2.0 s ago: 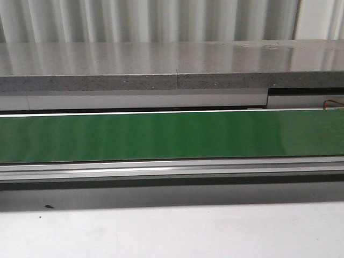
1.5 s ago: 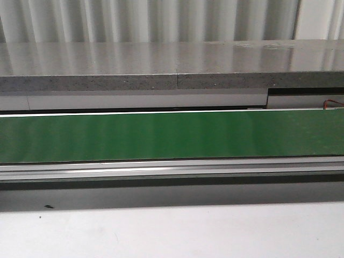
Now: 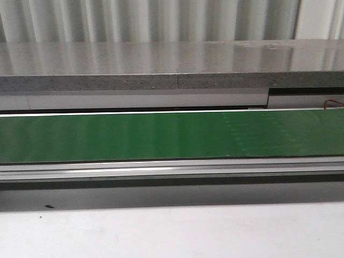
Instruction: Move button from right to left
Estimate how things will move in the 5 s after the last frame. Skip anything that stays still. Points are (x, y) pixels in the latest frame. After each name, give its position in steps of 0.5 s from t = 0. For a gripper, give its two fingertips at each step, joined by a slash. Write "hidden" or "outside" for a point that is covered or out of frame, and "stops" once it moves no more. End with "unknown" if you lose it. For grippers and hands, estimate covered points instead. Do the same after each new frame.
yellow push button: hidden hidden hidden hidden hidden hidden hidden hidden hidden (338, 111) (328, 116)

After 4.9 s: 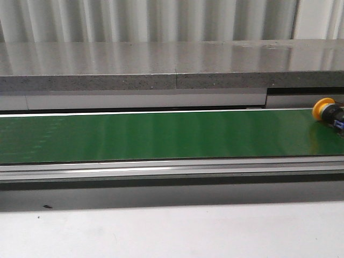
yellow push button: (331, 114) (318, 120) (294, 121) (269, 122) (244, 122) (220, 123) (196, 124) (171, 124) (145, 125) (116, 126) (108, 124)
robot's left gripper: outside outside outside outside outside outside outside outside/(33, 93) (88, 99)/(136, 93) (98, 140)/(145, 135) (108, 146)/(131, 144)

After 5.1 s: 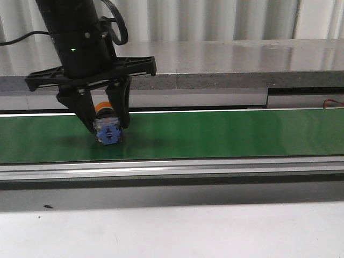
robot's left gripper: (103, 142)/(126, 140) (9, 108)/(31, 107) outside outside outside outside outside outside outside outside outside

